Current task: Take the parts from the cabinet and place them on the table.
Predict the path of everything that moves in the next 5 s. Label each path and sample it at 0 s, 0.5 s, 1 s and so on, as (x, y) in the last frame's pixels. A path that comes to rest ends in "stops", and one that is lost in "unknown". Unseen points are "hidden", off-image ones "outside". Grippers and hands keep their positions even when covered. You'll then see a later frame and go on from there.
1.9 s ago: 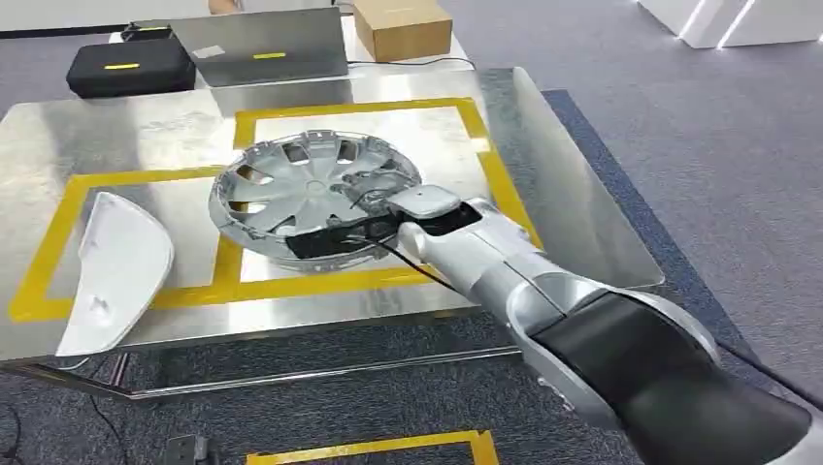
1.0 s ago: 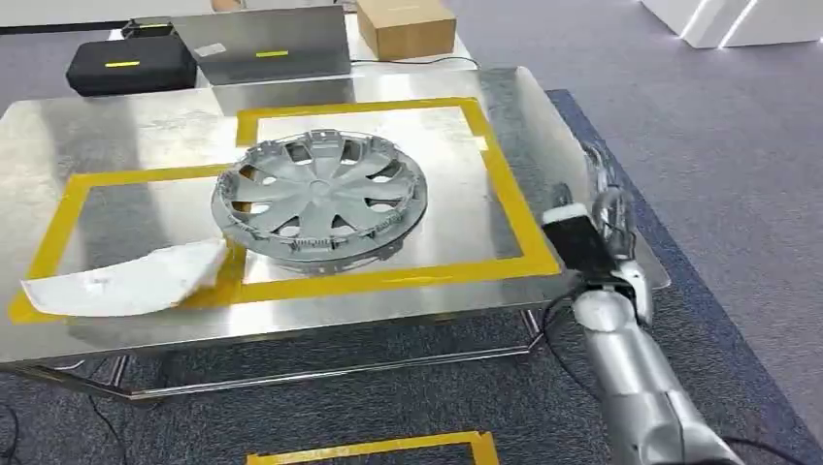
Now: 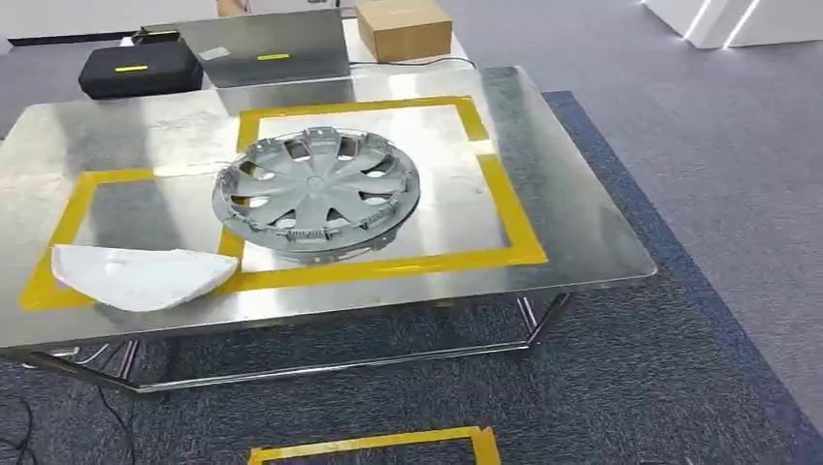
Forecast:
white mirror cover: (143, 275) (156, 251) (180, 222) (208, 189) (224, 160) (220, 139) (143, 145) (72, 156) (0, 189) hidden hidden

